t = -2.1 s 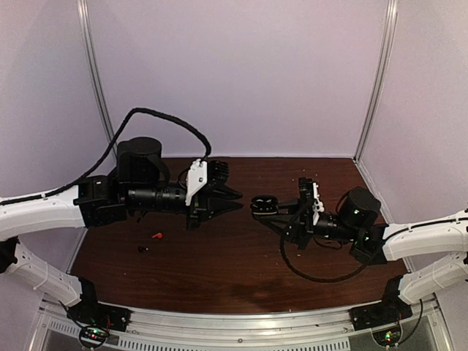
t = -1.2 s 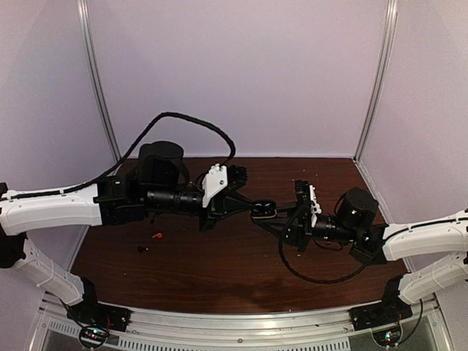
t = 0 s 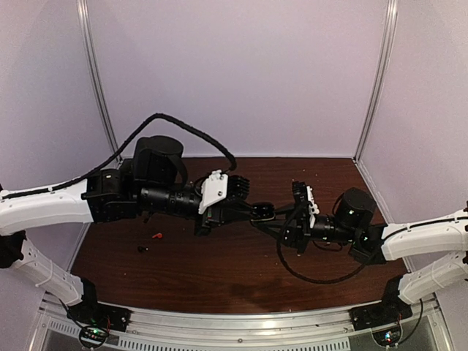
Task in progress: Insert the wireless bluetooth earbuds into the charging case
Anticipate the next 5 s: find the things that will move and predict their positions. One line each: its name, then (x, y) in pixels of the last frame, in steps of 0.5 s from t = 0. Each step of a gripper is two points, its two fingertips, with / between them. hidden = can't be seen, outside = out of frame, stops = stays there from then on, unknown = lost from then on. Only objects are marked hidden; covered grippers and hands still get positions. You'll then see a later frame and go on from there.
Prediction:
black charging case: (263, 212) (262, 214) (262, 212) (270, 204) (272, 203) (273, 203) (273, 203) (273, 203) (275, 202) (278, 201) (280, 201)
black earbud: (143, 249) (143, 249) (143, 249) (143, 249) (143, 249) (143, 249) (143, 249) (151, 248) (168, 247) (189, 247) (198, 251)
robot's left gripper: (253, 210)/(252, 218) (257, 212)/(257, 216) (249, 195)/(251, 214) (189, 199)/(205, 208) (132, 250)/(148, 241) (130, 250)/(142, 242) (136, 248)/(146, 241) (140, 250)/(144, 247) (187, 237)/(191, 236) (217, 233)/(222, 233) (191, 252)/(196, 254)
robot's right gripper: (258, 226)/(259, 218) (258, 228)/(258, 220) (259, 223)/(260, 216) (267, 215)/(268, 209) (267, 213)/(269, 207) (269, 213)/(271, 207) (269, 214)/(271, 208) (270, 213)/(271, 208) (271, 212)/(273, 206) (277, 209)/(279, 203) (276, 212)/(278, 206)

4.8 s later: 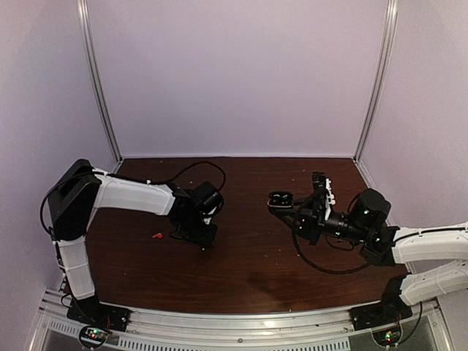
black charging case: (280, 200) (280, 202) (280, 202) (281, 201) (281, 201) (278, 209) (270, 237) (265, 240) (255, 232) (249, 225) (252, 220)
black earbud: (202, 248) (193, 257) (190, 262) (191, 262) (190, 263) (195, 252) (201, 237) (209, 213) (229, 218) (244, 219) hidden
robot's left gripper: (203, 244)/(207, 245) (183, 254)/(194, 261) (189, 255)/(197, 260) (191, 257)/(197, 261) (192, 258)/(196, 261) (197, 243)/(201, 245) (199, 230)/(203, 232) (206, 203)/(210, 205) (226, 204)/(229, 206) (243, 210)/(246, 213) (249, 214)/(252, 217)
robot's right gripper: (276, 211)/(278, 205) (276, 213)/(278, 207) (276, 213)/(278, 207) (277, 212)/(279, 206) (277, 212)/(279, 206) (274, 218)/(276, 213) (268, 245)/(270, 240) (262, 249)/(265, 244) (250, 242)/(253, 236) (244, 233)/(248, 228) (245, 227)/(249, 221)

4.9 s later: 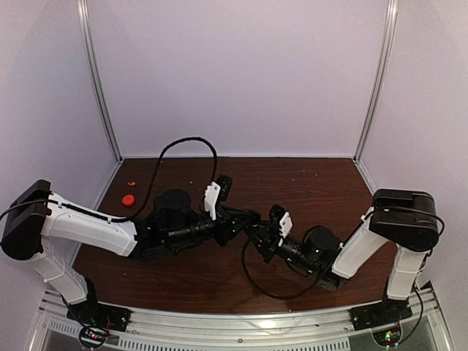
black charging case: (252, 219) (255, 222) (283, 213) (286, 213) (289, 212) (291, 212) (294, 212) (294, 215) (292, 220) (295, 217) (295, 211)
black earbud: hidden hidden hidden hidden hidden (199, 279) (199, 279) (201, 279) (203, 279) hidden (230, 187)
robot's left gripper: (249, 214)/(252, 217) (246, 211)/(249, 214) (216, 246)/(220, 248) (201, 271)/(207, 275) (200, 269)/(211, 277) (198, 273)/(206, 280) (199, 274)/(205, 281) (201, 277)/(205, 281) (205, 275)/(209, 278) (214, 250)/(218, 253) (218, 191)/(222, 193)
robot's right gripper: (245, 227)/(249, 221) (250, 228)/(255, 224) (278, 221)/(282, 216) (279, 221)/(284, 216) (281, 222)/(286, 217) (285, 219)/(290, 215) (288, 218)/(293, 213) (287, 225)/(292, 217) (287, 227)/(292, 220) (289, 225)/(295, 218) (290, 218)/(296, 211)

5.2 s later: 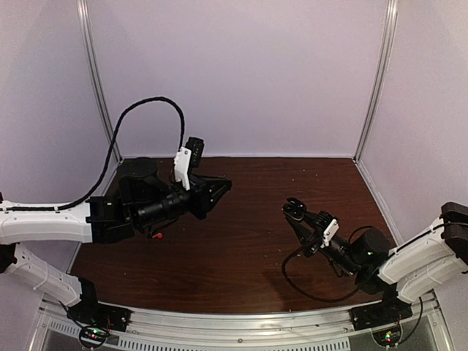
black charging case: (294, 209) (277, 203) (275, 202) (274, 200) (274, 198) (275, 198) (275, 198) (275, 198) (274, 199) (275, 198) (279, 195)
black earbud: (230, 187) (261, 194) hidden hidden hidden hidden hidden hidden hidden (272, 200) (274, 197)
robot's left gripper: (226, 181)/(230, 183) (257, 187)/(261, 190) (269, 187)/(273, 191) (274, 193)/(278, 197) (274, 193)/(277, 197) (274, 194)/(278, 198) (275, 195)/(278, 199) (273, 197)/(277, 201) (272, 197)/(279, 204) (270, 197)/(281, 206) (258, 198)/(270, 207)
robot's right gripper: (287, 216)/(293, 209) (269, 210)/(275, 203) (265, 210)/(272, 203) (264, 207)/(271, 201) (263, 207)/(271, 200) (264, 207)/(271, 200) (264, 207)/(272, 201) (265, 206)/(272, 200) (265, 207)/(272, 201) (265, 207)/(273, 201) (269, 203)/(276, 198)

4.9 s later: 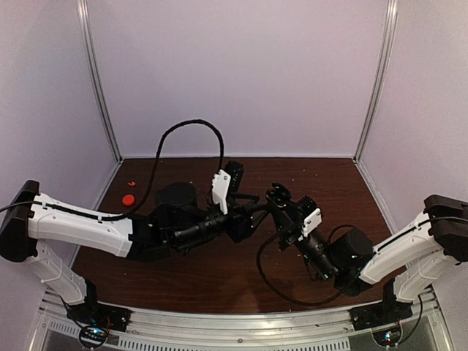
black charging case: (278, 195) (284, 195) (279, 213) (272, 225) (271, 227) (272, 220) (280, 193) (295, 191) (304, 195) stops
black earbud: (273, 197) (279, 195) (273, 215) (267, 228) (265, 230) hidden hidden hidden hidden hidden hidden
robot's left gripper: (258, 198)/(270, 207) (240, 198)/(256, 215) (239, 190)/(254, 219) (260, 207)/(264, 238) (265, 217)/(265, 241) (264, 214)/(266, 240) (215, 187)/(233, 201) (171, 181)/(195, 179) (133, 189)/(156, 182) (109, 199)/(131, 190) (114, 203)/(134, 199)
robot's right gripper: (269, 203)/(276, 198) (275, 203)/(282, 197) (278, 222)/(281, 214) (267, 238)/(268, 228) (266, 238)/(267, 229) (269, 230)/(270, 222) (279, 190)/(283, 188) (291, 190)/(295, 191) (303, 197)/(306, 198) (302, 196)/(312, 198) (303, 189)/(319, 192)

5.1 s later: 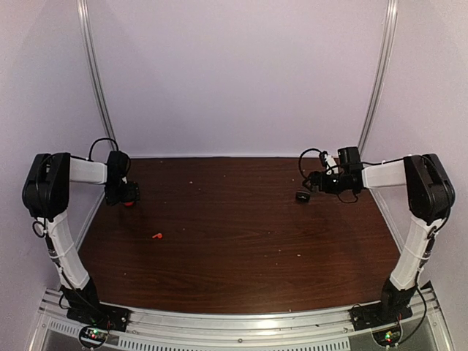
round red charging case: (129, 200) (131, 200) (196, 215) (230, 235) (238, 246) (238, 246) (238, 246) (238, 246) (239, 244) (244, 231) (253, 212)
robot's left gripper: (116, 201)/(136, 198) (128, 199)/(139, 199) (185, 206)/(197, 208) (234, 236)/(247, 239) (205, 207)/(225, 210) (207, 219)/(217, 235) (231, 235)/(233, 252) (240, 238)/(239, 253) (239, 243)/(238, 257) (248, 218)/(250, 235) (253, 197)/(258, 216)
robot's right gripper: (304, 184)/(321, 186) (305, 184)/(322, 186) (303, 181)/(321, 183) (295, 185)/(312, 185) (270, 205)/(282, 202) (254, 233)/(262, 229) (264, 224)/(272, 220) (268, 221)/(277, 218) (269, 221)/(277, 218) (269, 214)/(274, 212) (260, 212)/(261, 208)

